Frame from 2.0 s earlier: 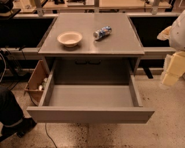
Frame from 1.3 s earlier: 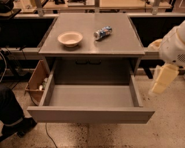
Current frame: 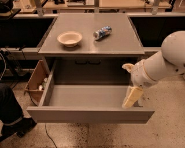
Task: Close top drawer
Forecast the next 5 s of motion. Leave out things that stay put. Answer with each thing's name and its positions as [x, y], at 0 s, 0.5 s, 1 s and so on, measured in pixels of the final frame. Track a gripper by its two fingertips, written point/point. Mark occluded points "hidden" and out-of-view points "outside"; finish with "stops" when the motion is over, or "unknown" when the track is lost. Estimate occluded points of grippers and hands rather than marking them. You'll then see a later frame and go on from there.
grey top drawer: [91, 90] [91, 90] [91, 90] [91, 90] [91, 89] [91, 83] [91, 78] stops
white gripper with yellow fingers: [123, 67]/[125, 107] [116, 74]/[117, 113] [109, 79]/[110, 115] [102, 82]/[102, 115] [93, 87]/[95, 112] [91, 91]/[91, 102] [88, 88]/[87, 93] [80, 84]/[80, 88] [74, 71]/[73, 90] [75, 73]/[74, 90] [79, 81]/[79, 88]

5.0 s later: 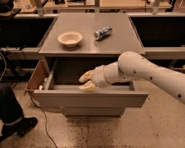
grey top drawer: [91, 79] [91, 79] [91, 79] [91, 79] [91, 79] [91, 76] [91, 72] [92, 68] [91, 64] [91, 63] [91, 62]
white gripper with yellow fingers: [79, 81]/[79, 88] [86, 93]/[86, 96] [89, 98]/[89, 100] [90, 100]/[90, 102] [90, 101]/[90, 103] [89, 98]/[89, 100] [86, 92]/[86, 93] [83, 88]/[83, 89] [80, 84]/[80, 86] [78, 81]/[78, 83] [77, 79]/[77, 81]

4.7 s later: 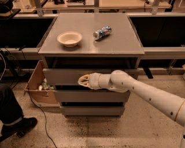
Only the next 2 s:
white gripper with yellow fingers: [78, 81]/[78, 83] [77, 79]/[77, 80] [81, 80]/[81, 82] [89, 83]/[89, 85] [96, 86]/[96, 88]

